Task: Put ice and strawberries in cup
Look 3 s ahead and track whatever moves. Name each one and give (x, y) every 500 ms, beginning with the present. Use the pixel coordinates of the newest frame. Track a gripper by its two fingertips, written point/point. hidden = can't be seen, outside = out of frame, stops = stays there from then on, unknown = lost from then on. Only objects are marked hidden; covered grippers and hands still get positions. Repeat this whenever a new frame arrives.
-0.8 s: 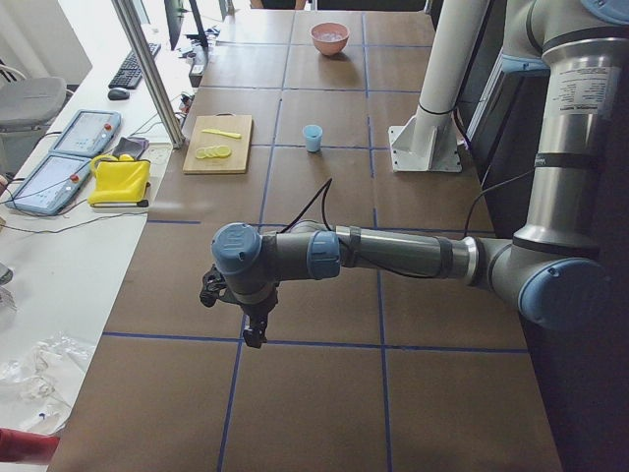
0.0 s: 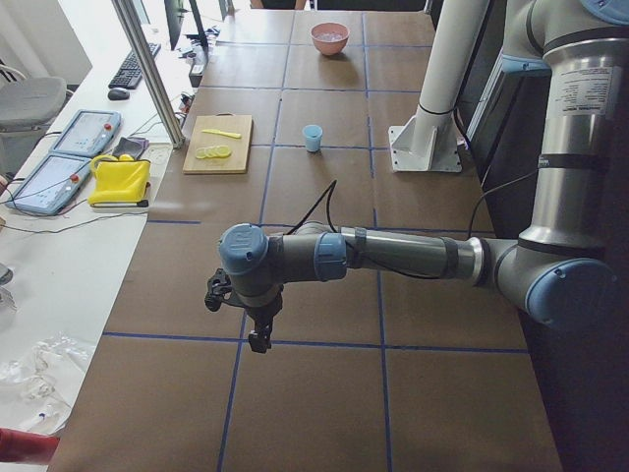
black robot gripper: (260, 352)/(265, 346) (263, 350)/(267, 345) (265, 349)/(269, 343) (268, 349)/(272, 343) (271, 351)/(275, 345) (274, 353)/(278, 346) (275, 354)/(280, 347)

